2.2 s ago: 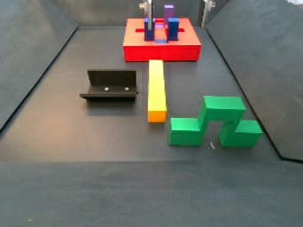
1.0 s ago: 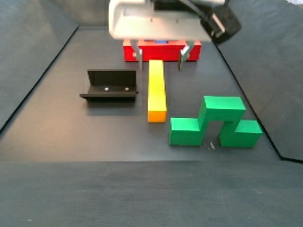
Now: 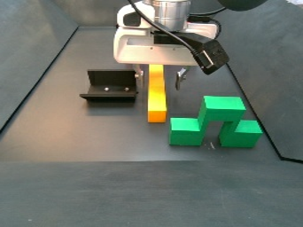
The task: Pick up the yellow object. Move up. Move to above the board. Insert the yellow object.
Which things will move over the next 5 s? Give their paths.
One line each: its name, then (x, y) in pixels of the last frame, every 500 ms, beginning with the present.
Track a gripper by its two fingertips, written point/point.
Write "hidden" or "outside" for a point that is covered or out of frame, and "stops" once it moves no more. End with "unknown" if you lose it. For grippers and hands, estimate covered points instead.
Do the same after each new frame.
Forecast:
yellow rectangular bar: (157, 90) (159, 90) (164, 90) (169, 91) (170, 88) (172, 65) (182, 13) hidden hidden hidden hidden
gripper: (142, 86)/(175, 88) (149, 90)/(169, 91) (154, 89)/(169, 90) (159, 91)/(174, 91) (160, 91)/(175, 91) (161, 76)/(177, 76) (164, 17)/(184, 18) outside outside outside outside

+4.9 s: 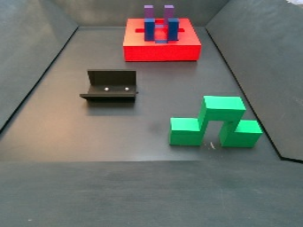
yellow rectangular bar: hidden hidden (164, 0) (162, 2) (161, 5) (159, 8) (160, 8) (161, 8) (162, 9) (160, 9) (160, 11)
gripper: outside outside outside (150, 2)/(162, 2) (151, 8)/(163, 8) (151, 9)/(163, 9) stops

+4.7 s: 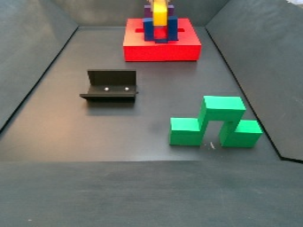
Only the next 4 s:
yellow rectangular bar: (160, 9) (160, 12) (161, 15) (162, 19) (162, 22) (161, 25) stops
gripper: (152, 10)/(164, 10) (153, 12)/(165, 12) (155, 17)/(166, 17) (155, 20)/(166, 19) (155, 24)/(166, 23) (154, 26)/(165, 25) stops

